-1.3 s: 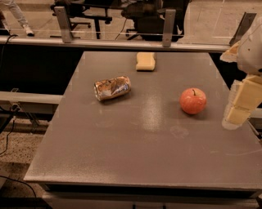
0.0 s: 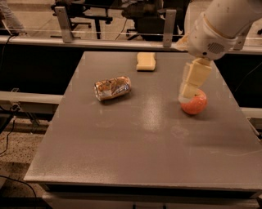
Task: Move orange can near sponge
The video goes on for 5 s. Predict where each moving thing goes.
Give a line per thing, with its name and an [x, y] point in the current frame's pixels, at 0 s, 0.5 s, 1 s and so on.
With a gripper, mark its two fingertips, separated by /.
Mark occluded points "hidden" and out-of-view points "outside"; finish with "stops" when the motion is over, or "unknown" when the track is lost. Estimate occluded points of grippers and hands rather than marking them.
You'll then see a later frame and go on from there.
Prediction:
orange can: [113, 88] [113, 88] [113, 88] [113, 88] [113, 88] [113, 88] [113, 88] [122, 83] [138, 74] [147, 72] [157, 71]
robot gripper: [184, 100]/[176, 47] [164, 98]/[154, 48] [145, 96]/[133, 48] [137, 97]/[123, 54] [129, 99]/[114, 59] [126, 99]/[114, 67] [122, 96]/[117, 80] [131, 91]/[126, 74] [147, 82]/[140, 67] [156, 81]/[151, 66] [165, 80]/[162, 65]

